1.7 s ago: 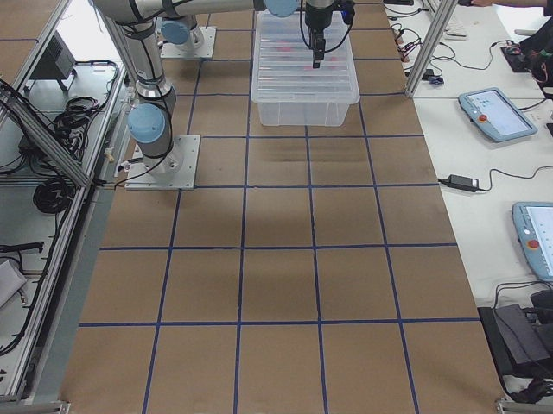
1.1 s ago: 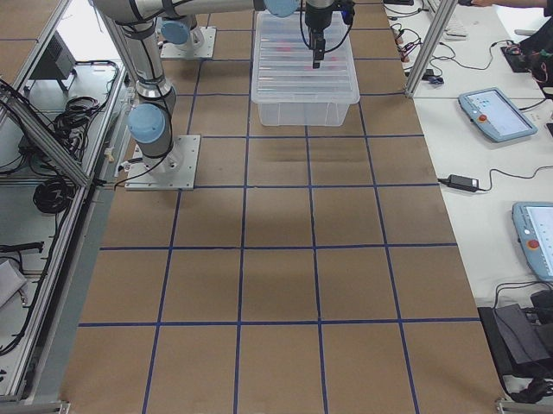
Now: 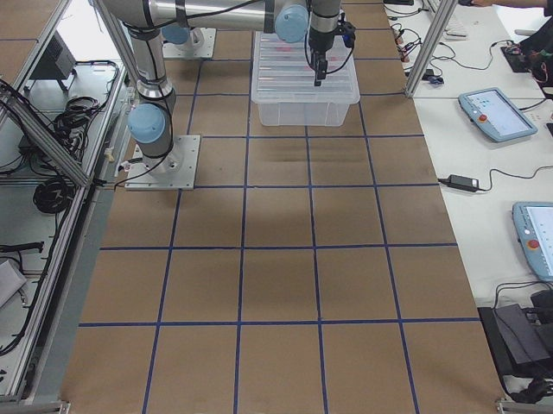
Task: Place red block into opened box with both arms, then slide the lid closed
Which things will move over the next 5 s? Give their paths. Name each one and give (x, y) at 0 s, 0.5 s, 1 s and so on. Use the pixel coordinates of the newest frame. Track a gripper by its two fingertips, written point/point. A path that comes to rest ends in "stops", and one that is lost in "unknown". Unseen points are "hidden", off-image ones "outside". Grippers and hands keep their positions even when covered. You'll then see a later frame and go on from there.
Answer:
clear plastic box lid: (305, 55) (305, 55) (305, 56) (305, 59) (306, 61) (306, 70) (307, 79) (307, 84) stops
robot's left gripper: outside outside outside outside outside outside outside outside (308, 7)/(307, 14) (305, 17)/(304, 24) (303, 21)/(304, 26)
robot's right gripper: (313, 68)/(317, 85) (310, 86)/(313, 103) (308, 94)/(312, 110) (310, 99)/(314, 115) (314, 109)/(316, 125) (315, 120)/(316, 136) (315, 131)/(314, 147) (316, 135)/(314, 152) (316, 138)/(313, 155) (320, 131)/(317, 149) (325, 85)/(326, 104)

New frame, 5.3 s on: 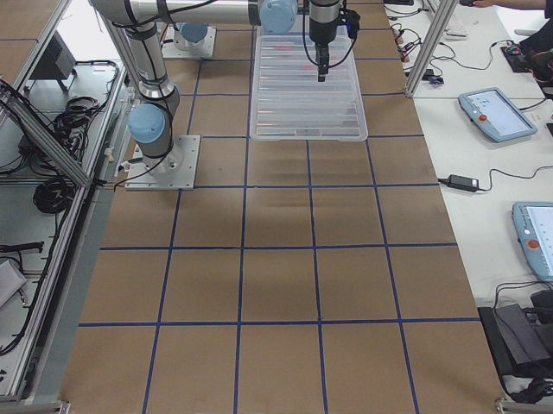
robot's left gripper: (305, 19)/(305, 22) outside outside (308, 11)/(308, 15) (307, 30)/(307, 34) (307, 45)/(307, 49) (309, 33)/(309, 43) (314, 4)/(316, 14) outside outside outside
robot's right gripper: (320, 63)/(322, 82) (315, 54)/(317, 72) (315, 55)/(317, 73) (314, 56)/(316, 74) (314, 56)/(317, 75) (315, 57)/(317, 76) (320, 77)/(322, 97) (314, 114)/(318, 137) (299, 142)/(302, 165) (294, 147)/(296, 169) (297, 139)/(298, 161)

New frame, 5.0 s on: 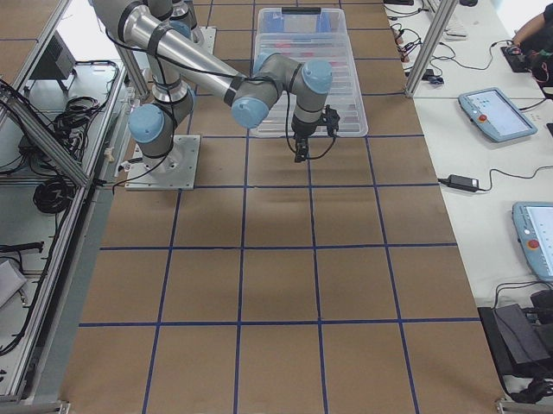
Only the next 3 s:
clear plastic box lid: (308, 83) (307, 73) (306, 64) (305, 58) stops
robot's right gripper: (297, 139)/(298, 161) (300, 127)/(300, 148) (302, 116)/(303, 135) (300, 107)/(302, 125) (303, 100)/(307, 118) (311, 70)/(316, 87) (306, 51)/(310, 69)

